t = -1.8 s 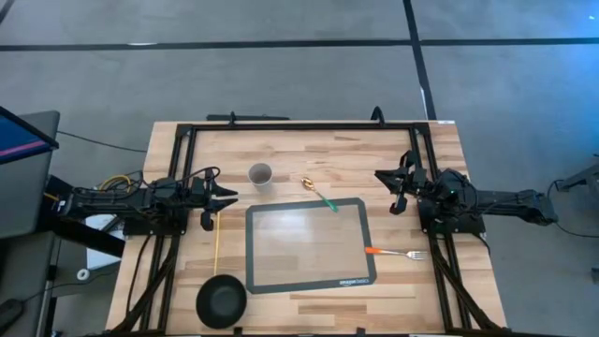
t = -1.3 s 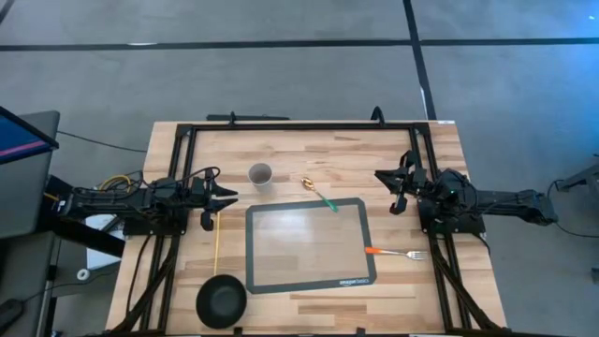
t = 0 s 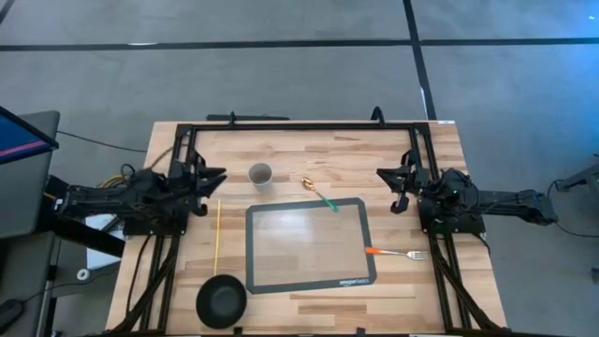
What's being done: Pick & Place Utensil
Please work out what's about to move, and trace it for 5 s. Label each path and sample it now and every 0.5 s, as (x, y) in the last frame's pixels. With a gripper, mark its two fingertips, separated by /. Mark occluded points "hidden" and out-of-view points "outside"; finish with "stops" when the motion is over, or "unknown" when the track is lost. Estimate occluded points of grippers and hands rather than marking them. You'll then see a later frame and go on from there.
black bowl: (221, 301) (221, 301) (221, 301) (221, 300) (222, 299) (246, 282) (270, 265) (294, 248) (299, 246) stops
robot's left gripper: (227, 169)/(227, 175) (243, 188)/(244, 194) (237, 239)/(235, 249) (226, 269)/(226, 279) (229, 274)/(229, 275) (275, 237)/(275, 237) (292, 224)/(292, 225) (295, 227)/(295, 228) (296, 227)/(296, 230) (300, 213)/(301, 221) (289, 201)/(290, 208)

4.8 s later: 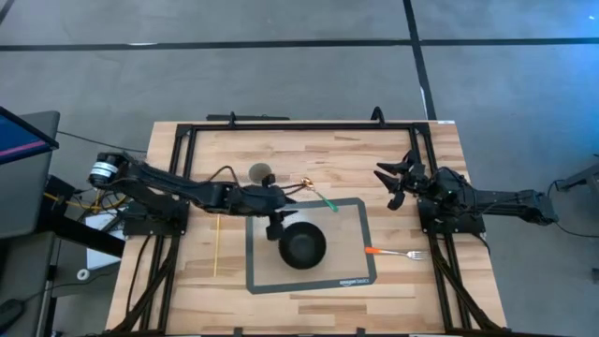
gold spoon with green handle: (319, 195) (319, 195) (319, 195) (319, 195) (319, 194) (317, 201) (314, 221) (311, 240) stops
robot's left gripper: (296, 202)/(297, 210) (285, 198)/(286, 205) (286, 185)/(288, 192) stops
robot's right gripper: (374, 171)/(376, 165) (357, 183)/(359, 177) (329, 191)/(332, 186) (315, 198)/(318, 192) (317, 194)/(317, 194) (317, 191)/(317, 190) (316, 223)/(316, 223) (313, 246)/(313, 246) (312, 248)/(312, 247) (310, 249)/(310, 245) (308, 248)/(308, 242)

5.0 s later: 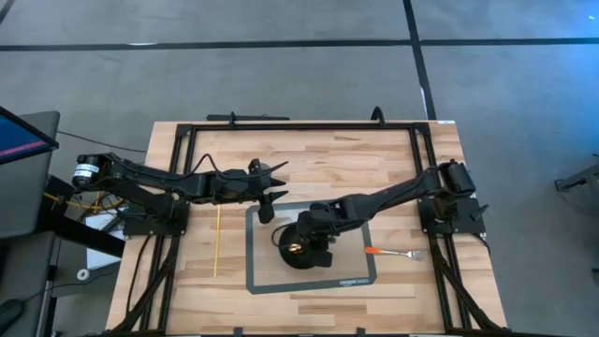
fork with orange handle: (395, 253) (395, 253) (395, 253) (395, 253) (395, 253) (390, 253) (374, 239) (346, 214) (316, 201) (303, 197) (303, 198)
robot's left gripper: (286, 184)/(288, 191) (286, 184)/(288, 191) (286, 184)/(288, 192) (286, 184)/(288, 192) (286, 184)/(288, 192) (286, 184)/(288, 192) (286, 184)/(288, 192) (294, 190)/(294, 198) stops
robot's right gripper: (308, 248)/(308, 242) (330, 250)/(329, 243) (367, 245)/(369, 238) (400, 259)/(402, 253) (401, 256)/(403, 250) (395, 254)/(395, 253) (382, 253)/(382, 253) (335, 201)/(335, 201) (300, 197)/(300, 197) stops

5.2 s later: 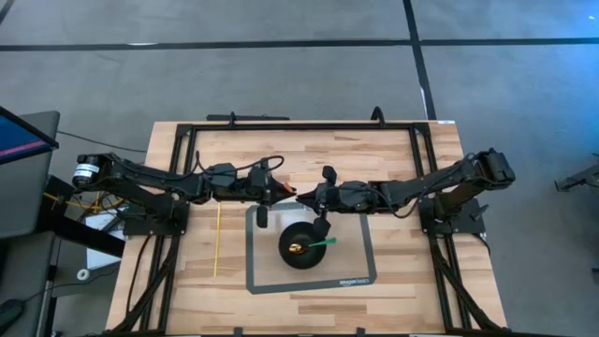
fork with orange handle: (303, 198) (301, 208) (300, 217) (300, 227) (300, 233) (298, 237) (297, 240) (296, 242) (296, 244) stops
robot's left gripper: (296, 192)/(296, 193) (296, 200)/(296, 202) (286, 219)/(286, 221) (295, 232)/(295, 233) (295, 226)/(296, 227) (297, 229)/(297, 232) (295, 237)/(295, 240) (292, 238)/(292, 240) (291, 239)/(291, 243) (288, 240)/(288, 249) (273, 202)/(275, 213)
robot's right gripper: (296, 198)/(297, 197) (297, 206)/(297, 202) (308, 215)/(308, 209) (313, 213)/(313, 207) (313, 213)/(313, 208) (313, 211)/(313, 206) (314, 214)/(314, 209) (306, 235)/(306, 234) (305, 253)/(305, 253) (304, 256)/(304, 256) (314, 234)/(314, 234)

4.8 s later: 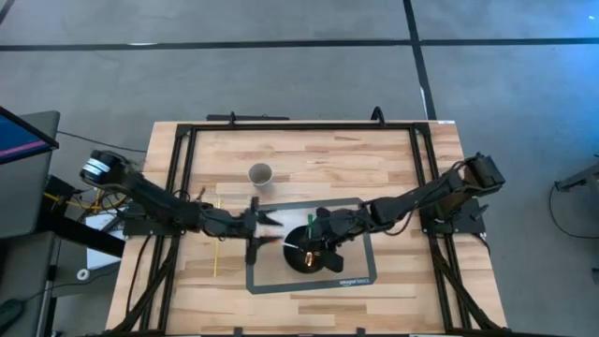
grey cup: (261, 177) (261, 177) (262, 177) (262, 177) (263, 196) (259, 219) stops
robot's left gripper: (284, 226)/(283, 237) (264, 184)/(266, 193) (260, 181)/(262, 189) (262, 184)/(262, 186) (259, 203)/(259, 203) (257, 223)/(257, 224) (260, 223)/(260, 228) (254, 214)/(255, 221) (226, 208)/(230, 213) (215, 208)/(220, 211) (218, 208)/(223, 211)
robot's right gripper: (305, 250)/(305, 250) (323, 199)/(323, 199) (320, 175)/(320, 175) (317, 169)/(317, 169) (316, 170)/(316, 170) (315, 171)/(315, 171) stops

